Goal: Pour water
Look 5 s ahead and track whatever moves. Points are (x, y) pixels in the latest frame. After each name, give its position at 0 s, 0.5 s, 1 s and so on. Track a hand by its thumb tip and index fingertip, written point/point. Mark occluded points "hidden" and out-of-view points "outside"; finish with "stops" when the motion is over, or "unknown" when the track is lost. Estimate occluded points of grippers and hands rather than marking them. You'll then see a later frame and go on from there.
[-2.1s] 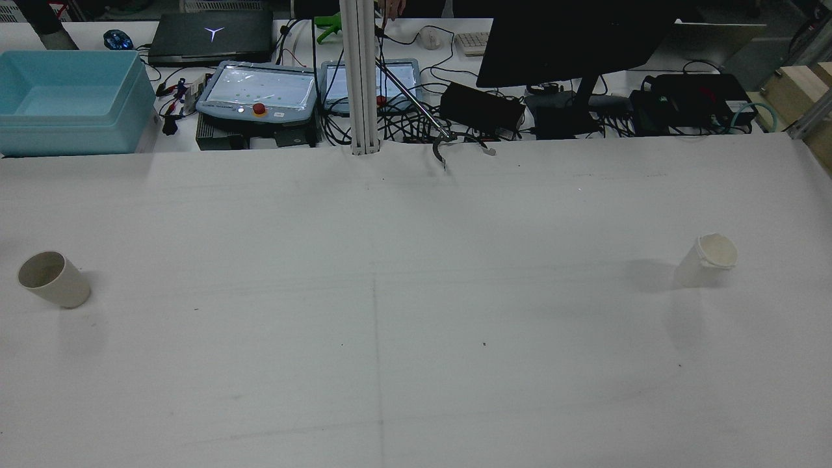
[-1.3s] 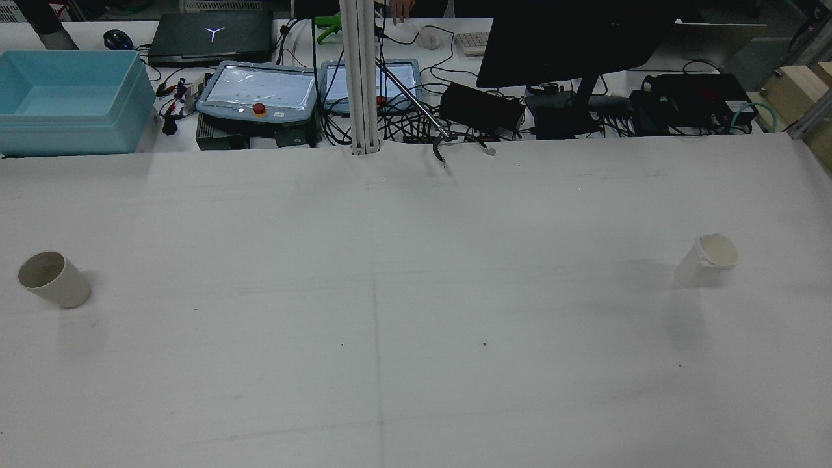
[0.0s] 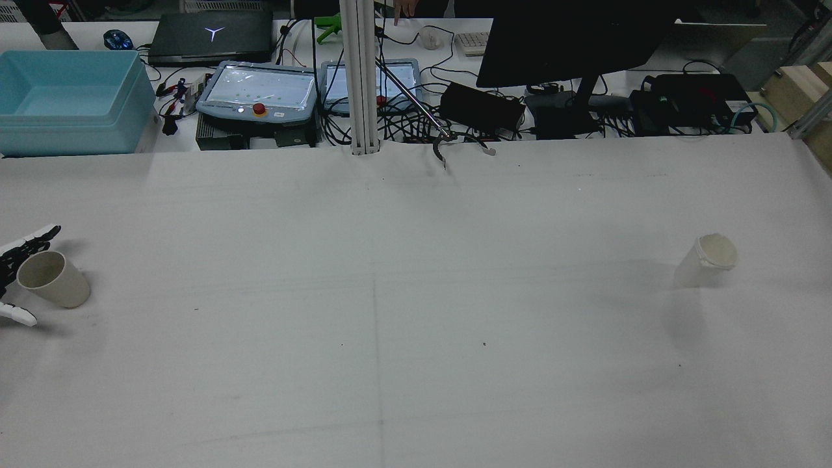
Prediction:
beige cup: (55, 279) (55, 279) (54, 279) (53, 276) (59, 265) (67, 258) (68, 255) (65, 252) (66, 248) stops
left robot hand: (35, 322)/(61, 226) (53, 321)/(77, 222) (61, 317)/(84, 221) (67, 311)/(89, 220) (81, 293)/(97, 211) (89, 280)/(104, 205) (92, 277)/(104, 203) (89, 274)/(100, 199) (91, 272)/(102, 196) stops
right robot hand: outside outside outside outside outside outside (761, 261)/(752, 196) (732, 274)/(715, 211) (747, 296)/(730, 223) (744, 292)/(725, 219) (737, 286)/(717, 217)

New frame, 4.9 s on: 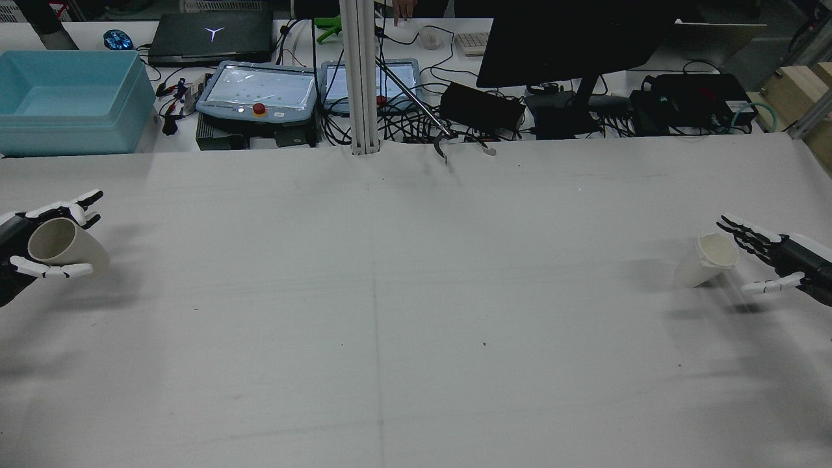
beige cup: (68, 246) (67, 246) (63, 247) (60, 248) (61, 246) (135, 245) (260, 255) (350, 256) (424, 252) (418, 251) (311, 255)
white paper cup: (706, 261) (706, 261) (693, 260) (675, 253) (670, 226) (656, 153) (638, 71) (589, 93) (531, 150) (544, 173) (649, 151)
left robot hand: (92, 269)/(103, 192) (91, 268)/(102, 191) (88, 269)/(98, 192) (85, 270)/(95, 193) (87, 268)/(97, 191) (158, 268)/(172, 193) (282, 283)/(295, 209) (373, 287)/(383, 216) (447, 286)/(454, 217) (441, 285)/(450, 217) (333, 286)/(348, 214)
right robot hand: (742, 289)/(722, 216) (723, 280)/(705, 220) (701, 279)/(683, 227) (678, 272)/(661, 216) (662, 246)/(645, 187) (651, 185)/(626, 113) (632, 116)/(596, 40) (585, 136)/(545, 66) (530, 186)/(489, 123) (540, 204)/(503, 141) (632, 181)/(607, 110)

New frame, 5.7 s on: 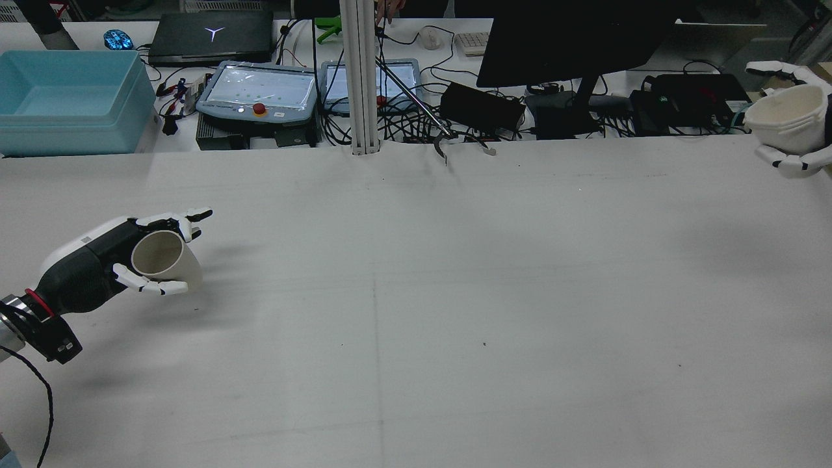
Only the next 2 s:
beige cup: (166, 260) (94, 257) (57, 275) (25, 298) (10, 304)
white paper cup: (789, 122) (784, 183) (733, 207) (691, 230) (686, 247)
left robot hand: (187, 287)/(212, 211) (115, 283)/(142, 208) (77, 299)/(104, 226) (44, 321)/(70, 246) (15, 324)/(50, 241)
right robot hand: (757, 149)/(746, 68) (759, 198)/(753, 135) (719, 214)/(715, 151) (696, 218)/(698, 142) (710, 226)/(709, 135)

